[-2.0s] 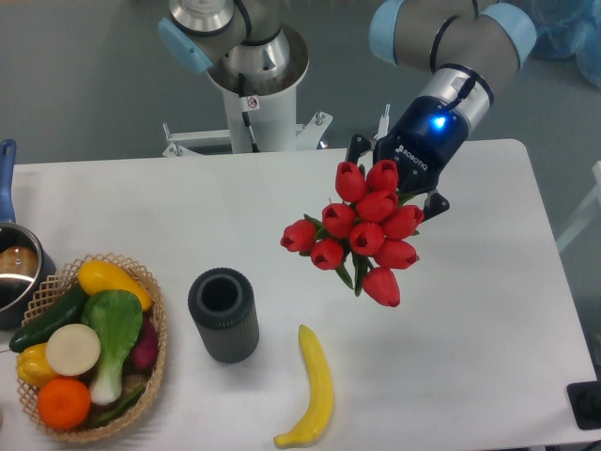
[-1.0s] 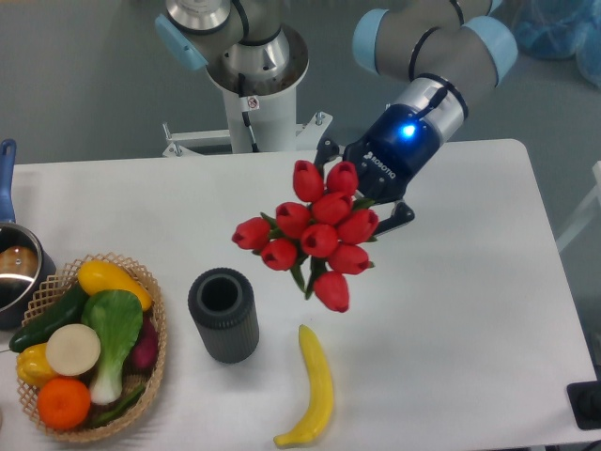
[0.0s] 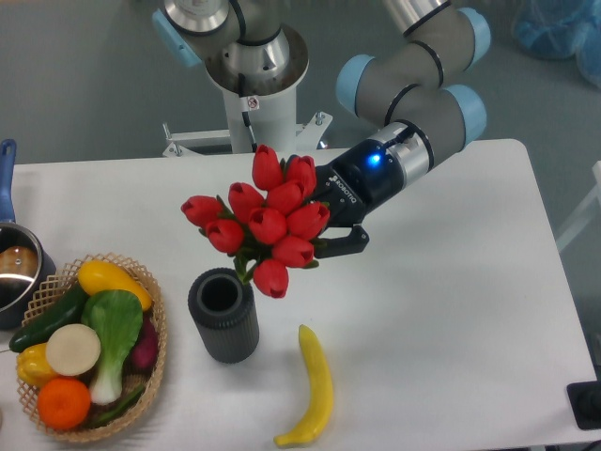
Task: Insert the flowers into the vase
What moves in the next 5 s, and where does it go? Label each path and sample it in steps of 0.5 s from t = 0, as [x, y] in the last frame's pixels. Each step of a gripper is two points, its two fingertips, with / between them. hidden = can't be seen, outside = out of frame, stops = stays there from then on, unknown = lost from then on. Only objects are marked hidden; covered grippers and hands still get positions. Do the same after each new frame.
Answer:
red tulip bouquet: [260, 220] [263, 200] [256, 187] [238, 184] [215, 199] [209, 213] [210, 227] [214, 237] [218, 243] [221, 252] [223, 258]
gripper: [275, 258]/[256, 235] [275, 234]/[256, 211] [267, 224]/[248, 200] [249, 225]/[231, 201] [223, 239]/[207, 213] [214, 249]/[199, 223] [215, 257]/[200, 232] [222, 270]/[207, 246] [225, 272]/[211, 249] [228, 280]/[213, 257] [230, 285]/[215, 263]

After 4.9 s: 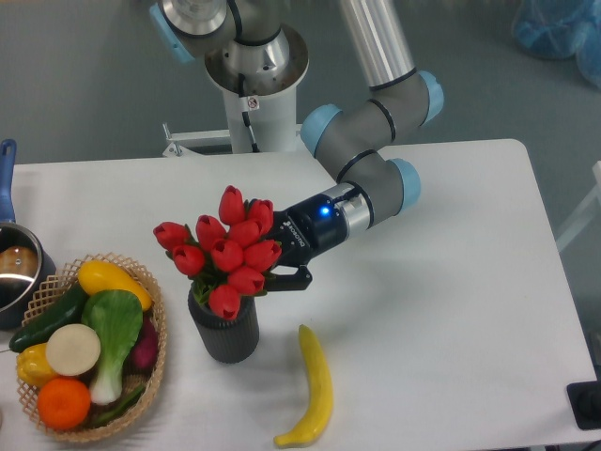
red tulip bouquet: [223, 257] [226, 263] [227, 268] [227, 272] [227, 278] [226, 281] [222, 283] [215, 287] [211, 288] stops
gripper: [230, 284]/[215, 262] [233, 291]/[218, 269] [236, 292]/[221, 270] [235, 296]/[219, 273] [238, 304]/[221, 281] [235, 305]/[219, 282] [240, 309]/[217, 277] [246, 312]/[217, 271] [254, 313]/[218, 263] [264, 301]/[227, 255] [320, 272]/[277, 235]

